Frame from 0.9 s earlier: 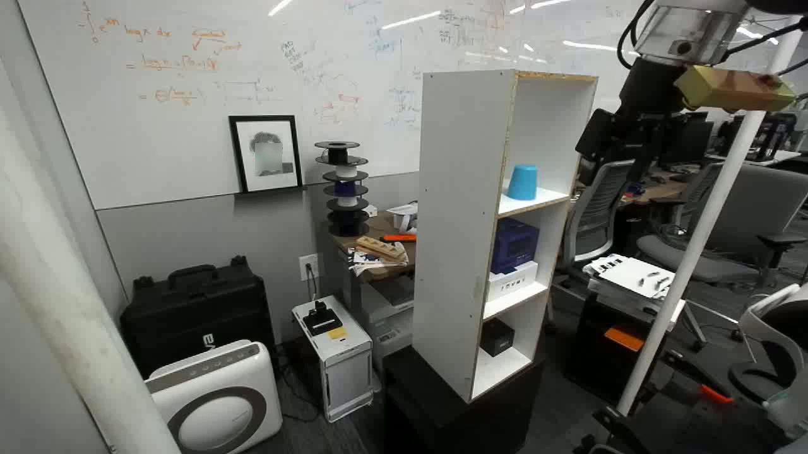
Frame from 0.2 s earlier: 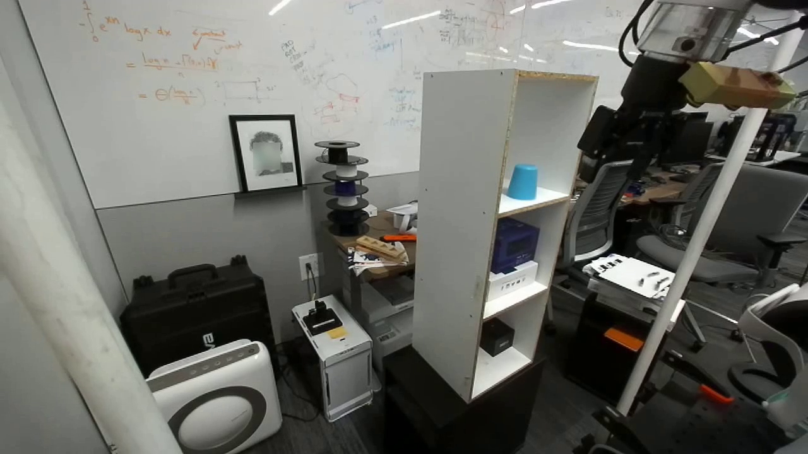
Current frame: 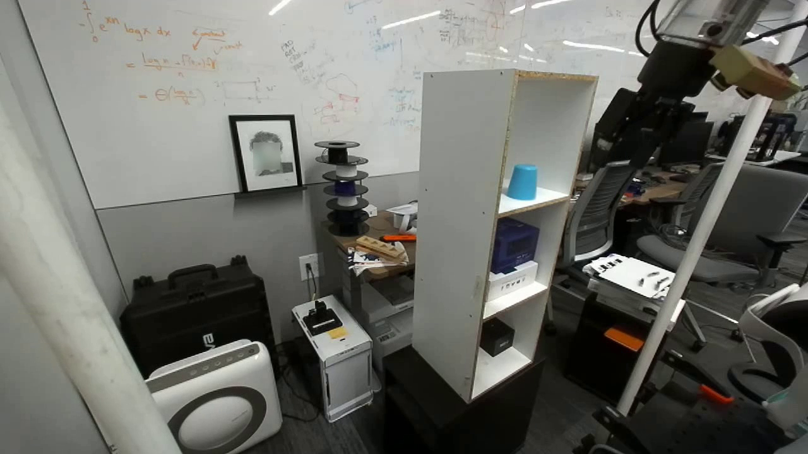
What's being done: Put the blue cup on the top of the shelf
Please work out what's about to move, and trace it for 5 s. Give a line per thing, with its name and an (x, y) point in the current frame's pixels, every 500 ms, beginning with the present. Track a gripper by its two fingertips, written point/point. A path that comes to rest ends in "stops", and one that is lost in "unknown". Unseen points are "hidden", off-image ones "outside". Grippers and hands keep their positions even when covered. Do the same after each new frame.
gripper: (634, 167)/(599, 166) (655, 147)/(630, 147) (633, 159)/(604, 163) (595, 183)/(567, 184) (578, 178)/(550, 176) (580, 181)/(554, 176) (579, 182)/(553, 176) (573, 180)/(548, 175) (550, 172)/(530, 170) (547, 172)/(528, 173) (519, 180)/(501, 183)

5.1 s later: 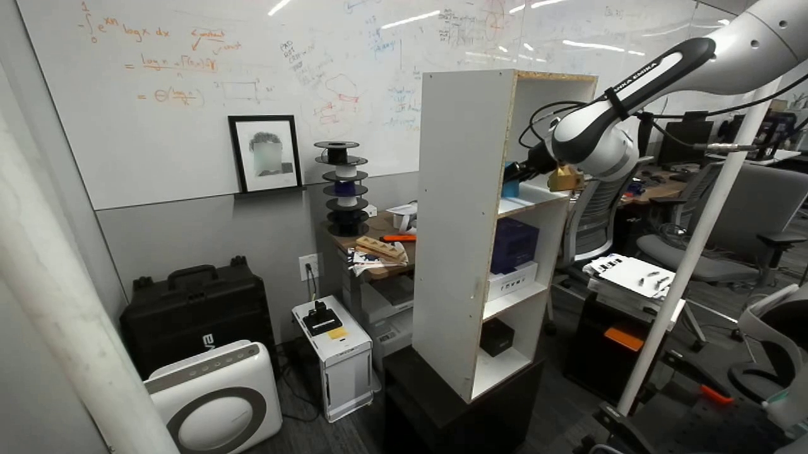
blue cup: (508, 179) (512, 184) (516, 186) (520, 171) (525, 159) (532, 153) (545, 128) (571, 82) (597, 36) (606, 5) (549, 37)
gripper: (510, 184)/(494, 186) (499, 187)/(484, 186) (520, 196)/(501, 197) (521, 187)/(500, 188) (531, 165)/(508, 163) (536, 166)/(514, 163) (549, 137)/(527, 134) (582, 85)/(559, 80) outside (608, 12)/outside (552, 49)/(532, 37)

